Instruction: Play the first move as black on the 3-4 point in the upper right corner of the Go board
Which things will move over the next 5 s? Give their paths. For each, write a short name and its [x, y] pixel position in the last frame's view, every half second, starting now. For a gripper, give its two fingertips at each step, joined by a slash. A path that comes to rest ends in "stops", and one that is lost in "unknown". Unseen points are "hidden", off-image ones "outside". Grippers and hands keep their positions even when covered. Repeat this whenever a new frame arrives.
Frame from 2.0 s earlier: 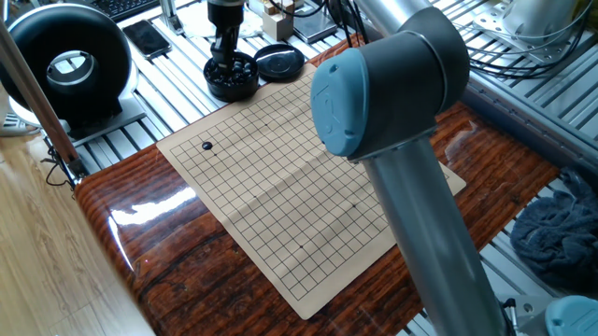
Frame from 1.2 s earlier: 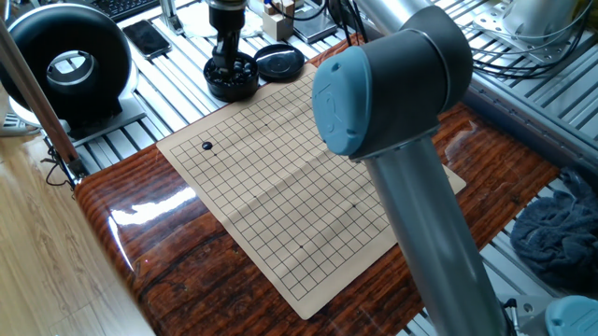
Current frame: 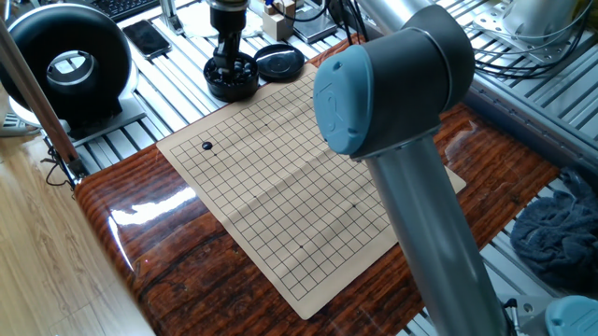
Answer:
gripper: [225, 81]/[227, 77] [225, 81]/[227, 77] [225, 81]/[227, 78] [224, 80]/[226, 77] [224, 79]/[226, 77] [226, 76]/[228, 74] [229, 71]/[231, 69] [229, 70]/[231, 66] [229, 70]/[232, 66] [229, 73]/[232, 68] [228, 75]/[231, 71]

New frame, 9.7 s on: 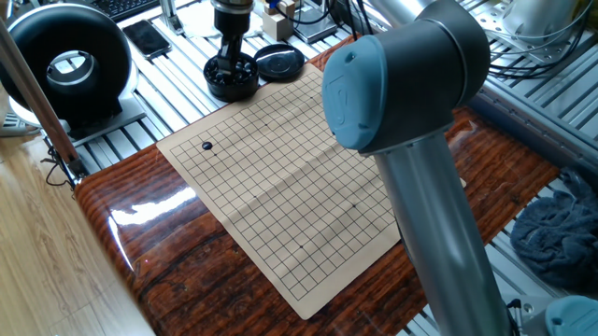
gripper: [226, 83]/[229, 79] [226, 83]/[229, 79] [226, 83]/[229, 78] [224, 83]/[227, 77] [222, 82]/[225, 77] [221, 83]/[224, 78] [222, 82]/[224, 79] [224, 79]/[225, 78] [233, 74]/[235, 71] [239, 73]/[242, 69] [240, 76]/[243, 71]

